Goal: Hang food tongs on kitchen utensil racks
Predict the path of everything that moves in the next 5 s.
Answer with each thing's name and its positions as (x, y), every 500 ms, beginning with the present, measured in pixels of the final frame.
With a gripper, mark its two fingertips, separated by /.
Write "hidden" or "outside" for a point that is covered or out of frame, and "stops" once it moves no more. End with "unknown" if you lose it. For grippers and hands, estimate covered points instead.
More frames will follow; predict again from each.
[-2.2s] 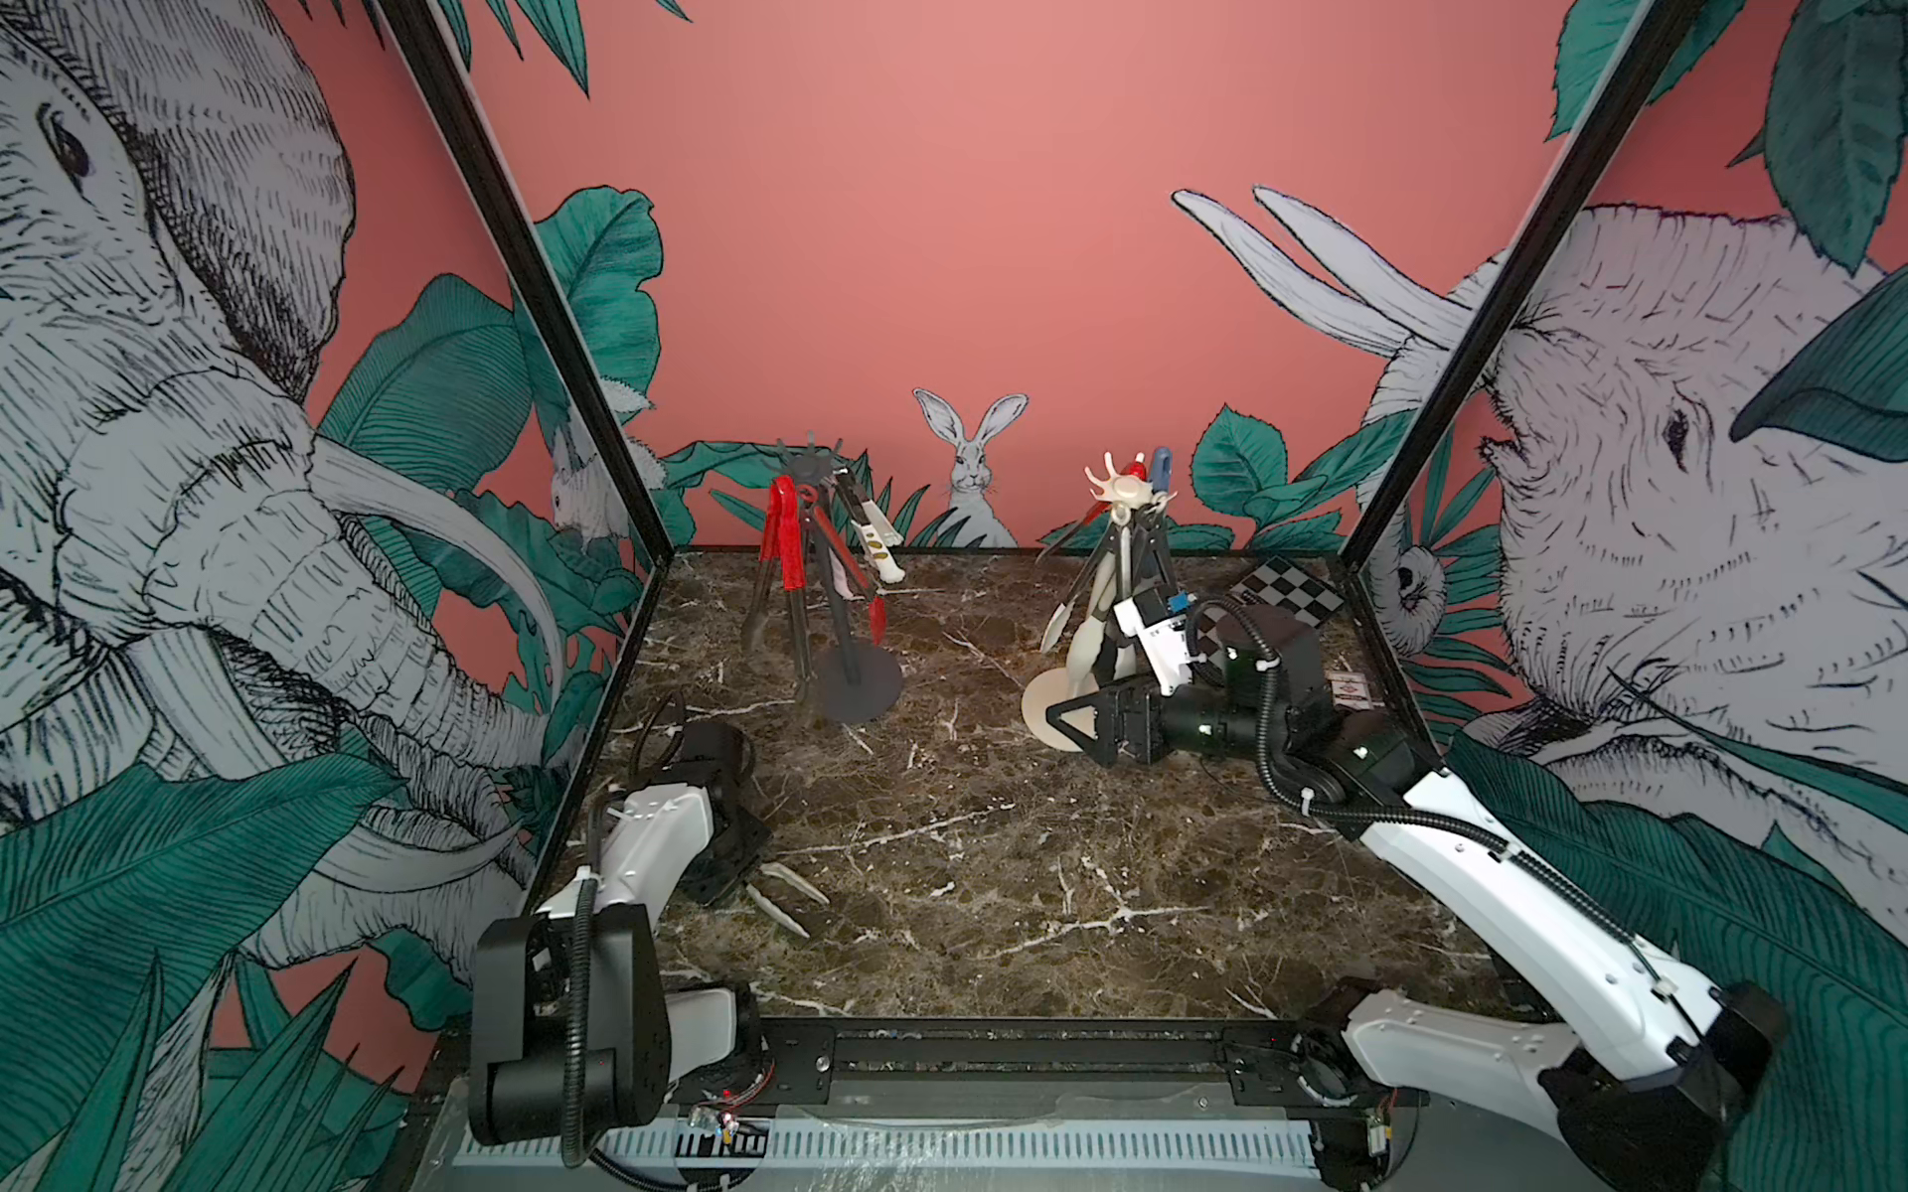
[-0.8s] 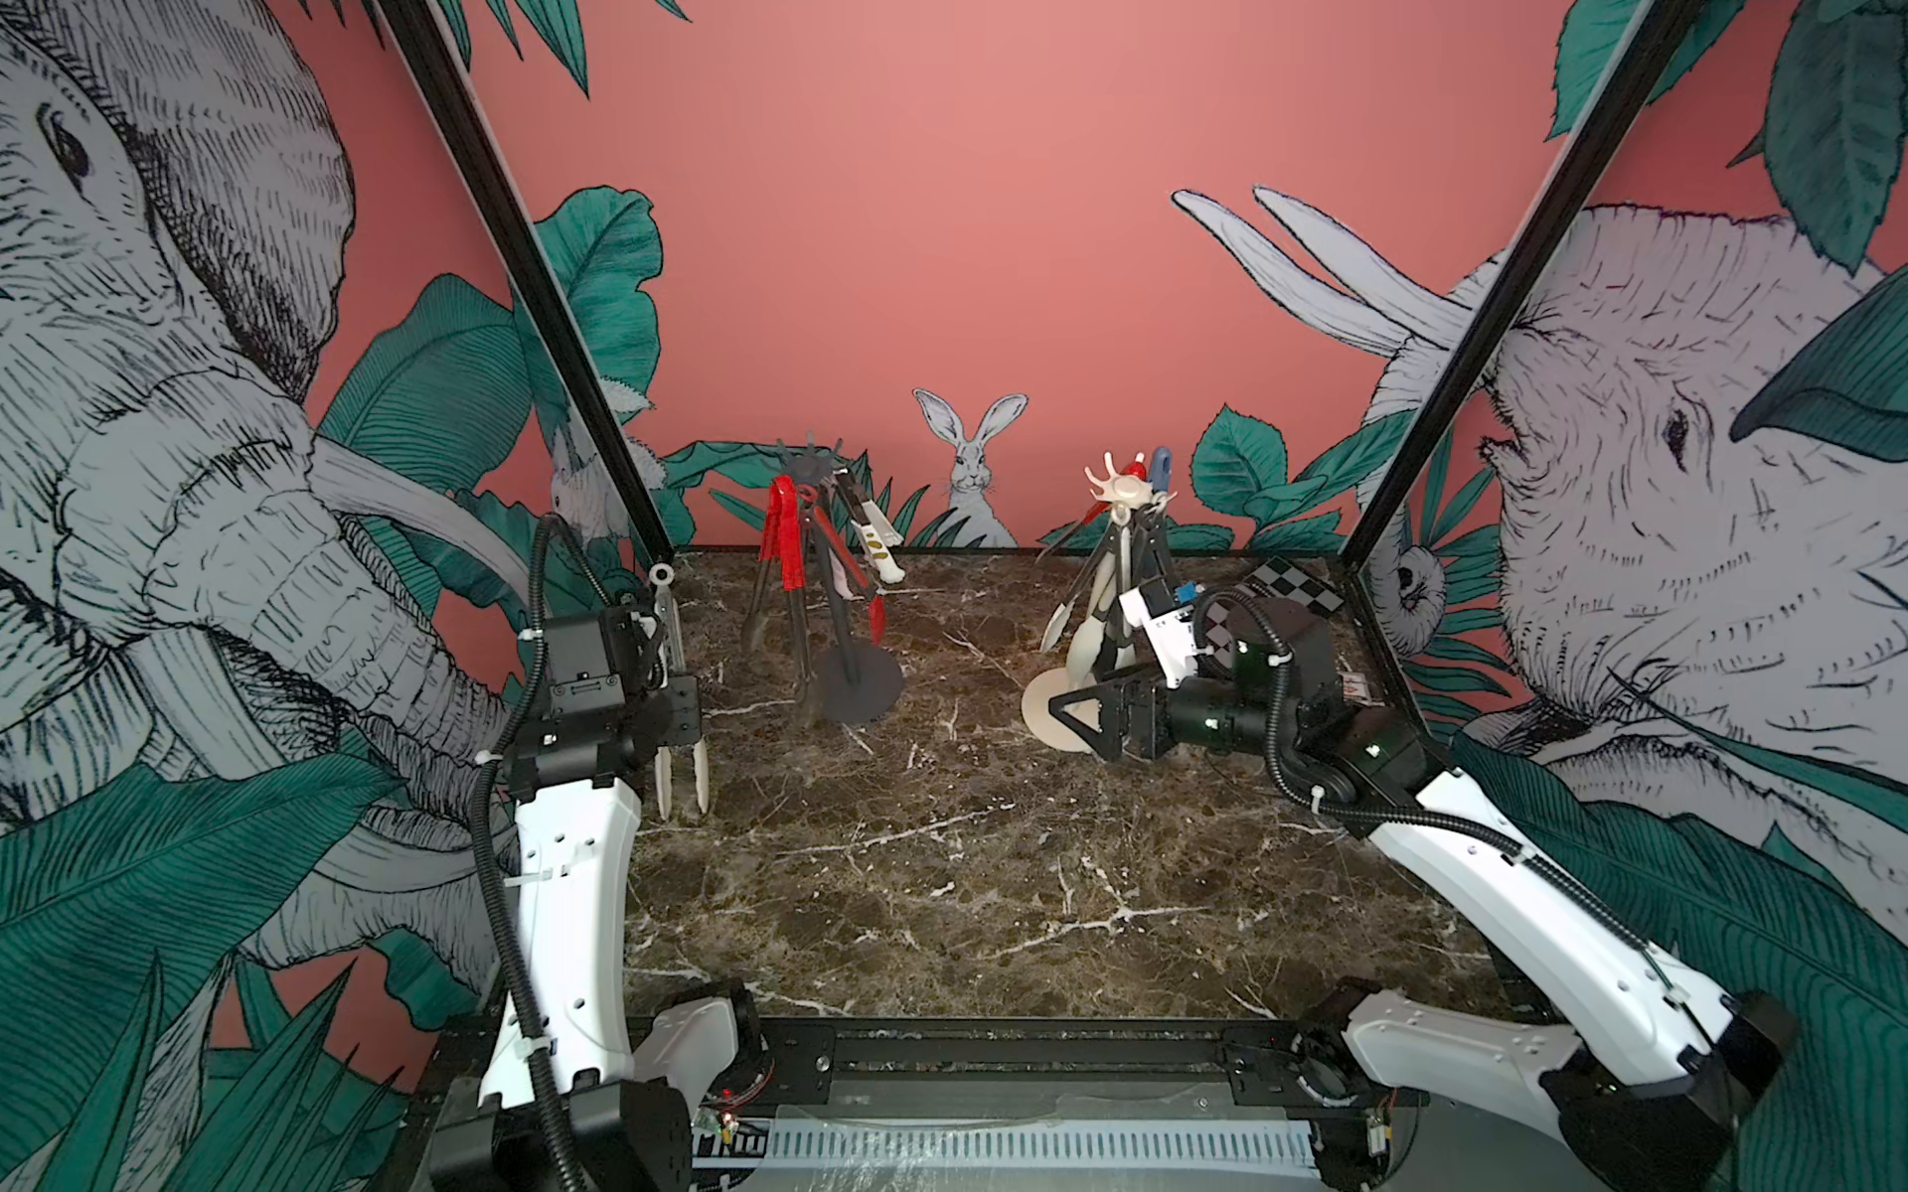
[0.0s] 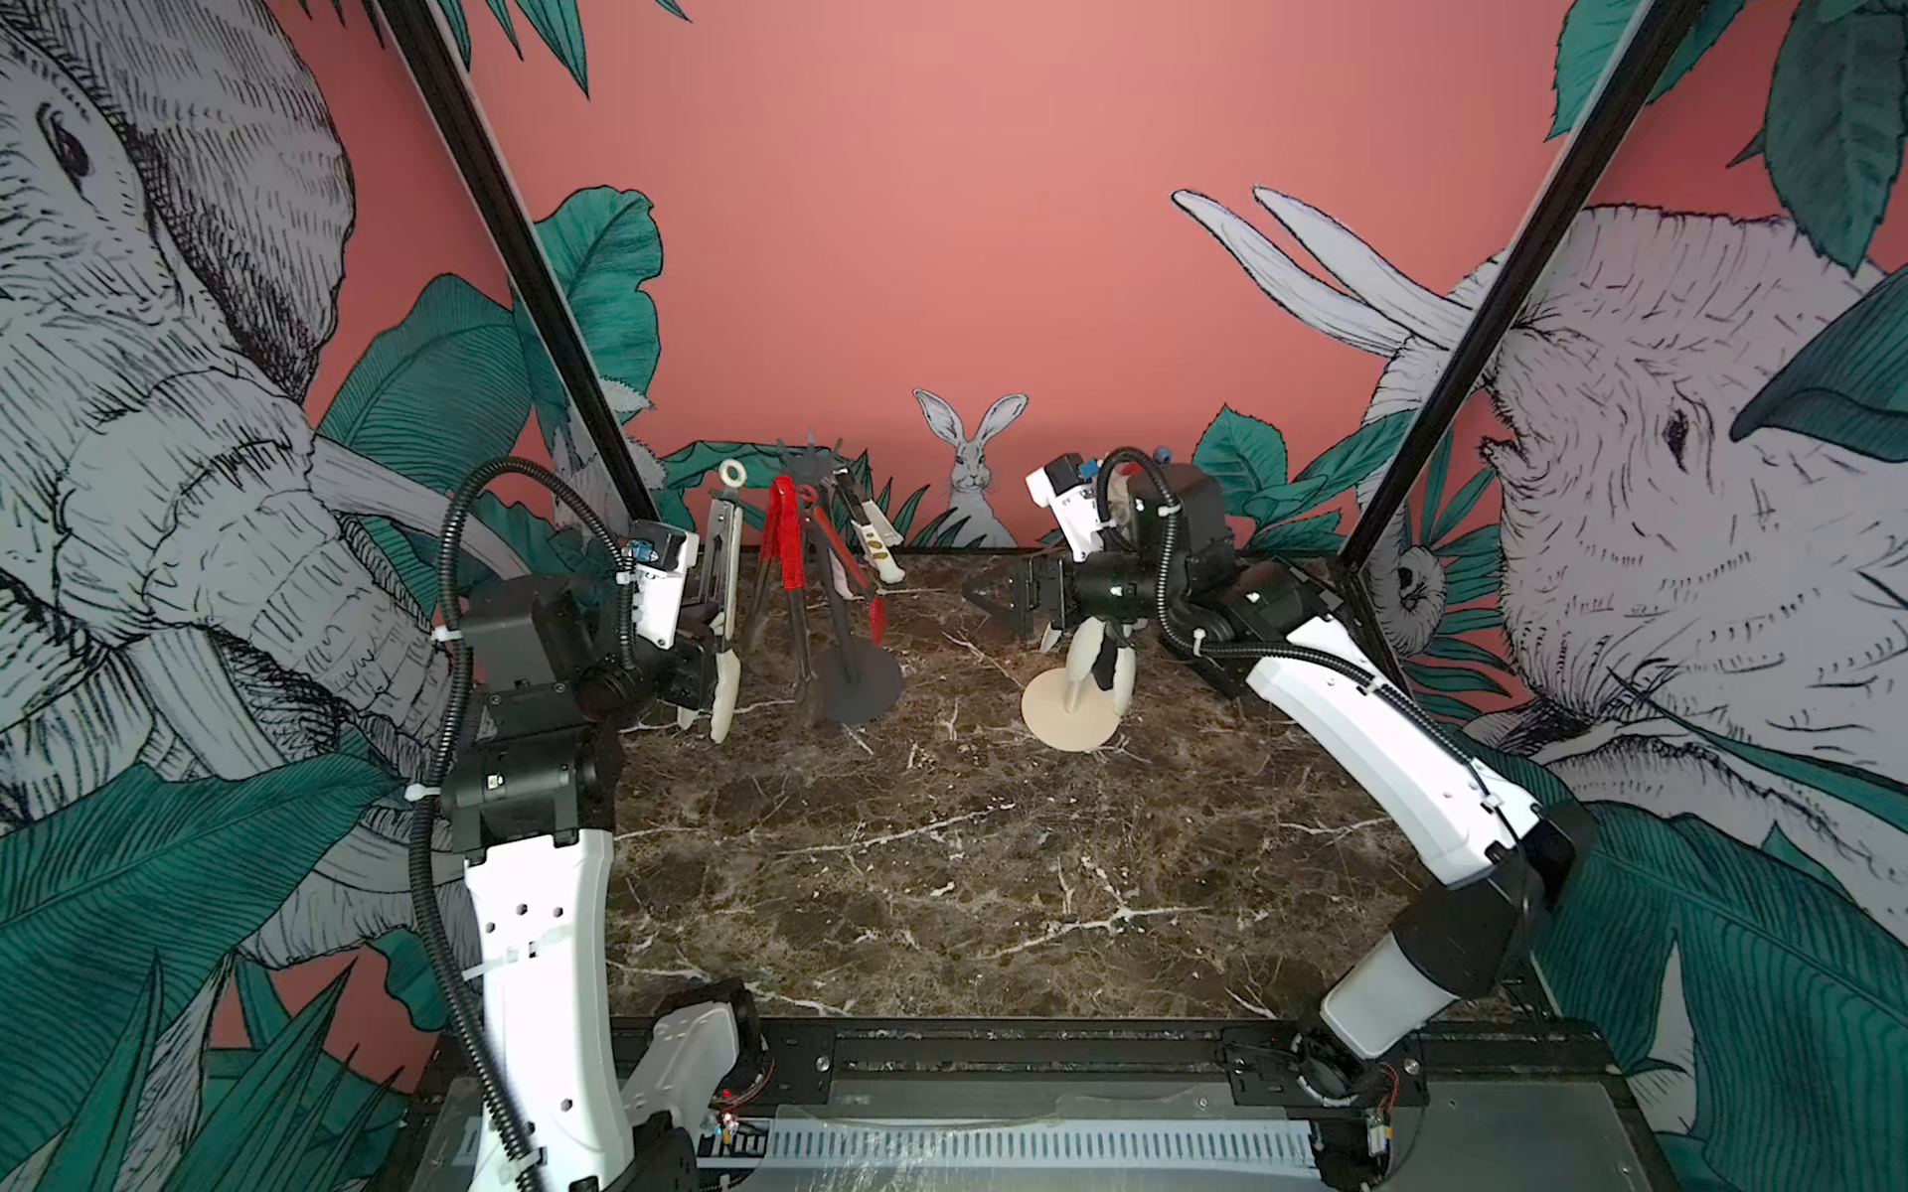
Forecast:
cream-tipped steel tongs: (715, 602) (728, 572) (739, 556) (739, 555) (735, 554) (738, 566) (744, 585) (751, 605) (760, 608) stops
robot's left gripper: (707, 606)/(714, 608) (726, 566)/(731, 569) (732, 558)/(738, 560) (732, 557)/(737, 559) (726, 557)/(732, 559) (721, 556)/(727, 558) (732, 575)/(737, 576) (744, 604)/(749, 606) (754, 607)/(759, 609) (764, 601)/(768, 603) (769, 598)/(772, 599)
robot's right gripper: (964, 591)/(1007, 577) (882, 548)/(935, 536) (852, 512)/(906, 506) (837, 492)/(891, 489) (836, 484)/(894, 482) (844, 462)/(906, 460) (856, 445)/(916, 444) (859, 463)/(915, 450) (901, 496)/(956, 460) (971, 553)/(1027, 503) (989, 569)/(1048, 519)

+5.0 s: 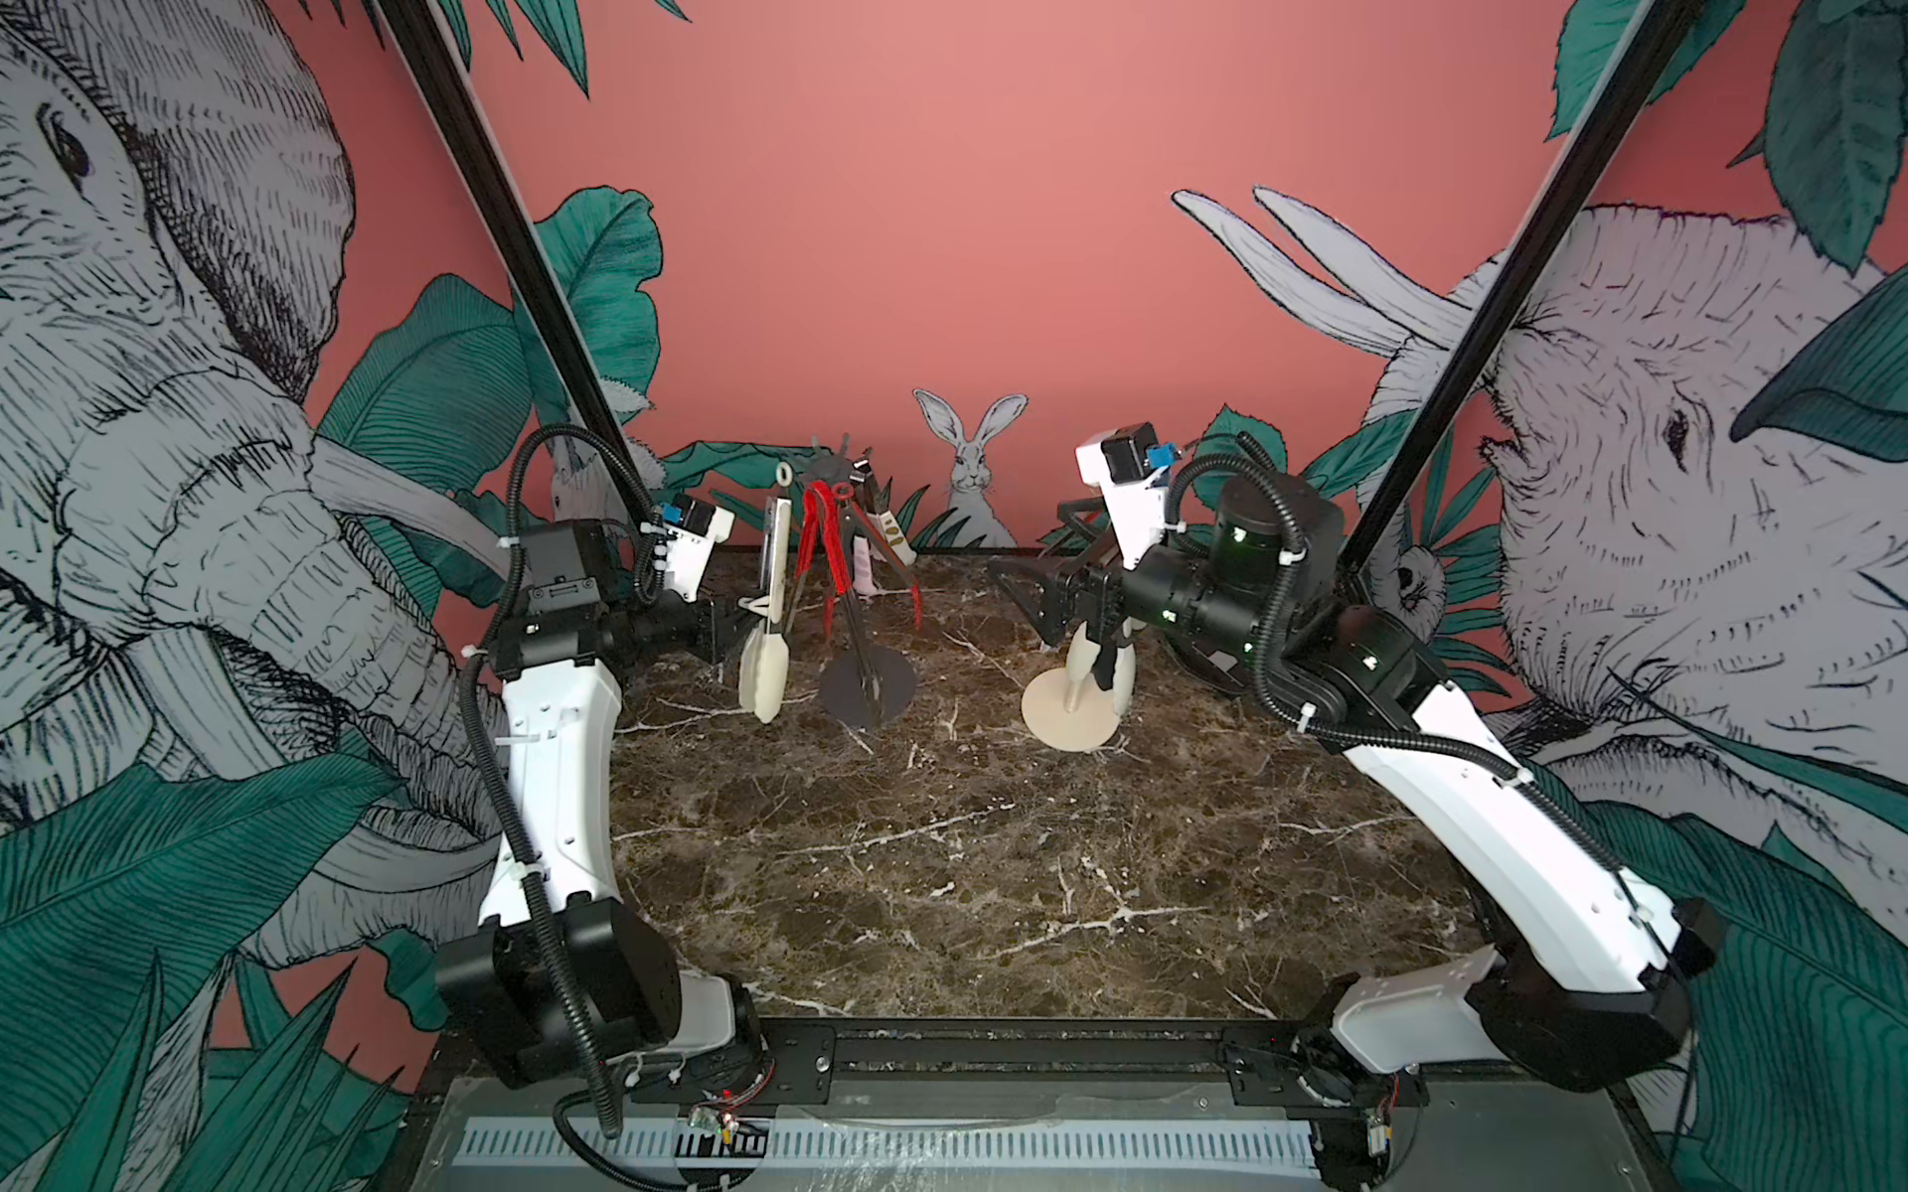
robot's left gripper: (769, 598)/(772, 599) (776, 602)/(780, 603) (770, 601)/(780, 605) (724, 573)/(771, 584) (602, 571)/(703, 577) (609, 679)/(707, 671) (643, 747)/(725, 723) (692, 748)/(765, 733) (727, 726)/(796, 723) (743, 700)/(812, 703) (742, 702)/(811, 705)
robot's right gripper: (989, 569)/(1048, 519) (990, 572)/(1048, 522) (991, 584)/(1049, 533) (1021, 592)/(1082, 540) (1104, 604)/(1173, 574) (1200, 658)/(1278, 652) (1261, 721)/(1340, 739) (1253, 749)/(1330, 759) (1238, 720)/(1310, 726) stops

